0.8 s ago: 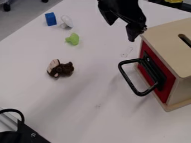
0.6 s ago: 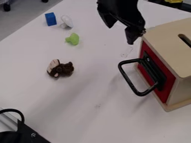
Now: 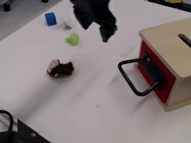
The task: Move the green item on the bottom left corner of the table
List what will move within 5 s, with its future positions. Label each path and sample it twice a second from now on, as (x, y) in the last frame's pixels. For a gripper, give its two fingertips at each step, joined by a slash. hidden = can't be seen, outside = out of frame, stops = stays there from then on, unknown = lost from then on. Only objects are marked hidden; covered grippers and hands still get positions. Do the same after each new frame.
green toy broccoli: (73, 39) (73, 39) (73, 39) (73, 39) (72, 39) (71, 38) (72, 35) (44, 40) (16, 45) (1, 54) (2, 68)
black robot gripper: (86, 29)/(105, 42) (67, 23)/(85, 32) (62, 28)/(80, 34) (61, 34)/(78, 39) (61, 39)/(78, 44) (62, 41)/(77, 44) (63, 38)/(78, 41) (37, 43)/(51, 46) (11, 47)/(24, 52) (0, 57)/(10, 61) (0, 71)/(11, 75)

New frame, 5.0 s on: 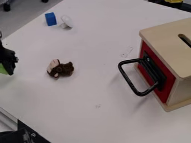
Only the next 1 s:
green toy broccoli: (2, 68) (3, 71) (5, 72)

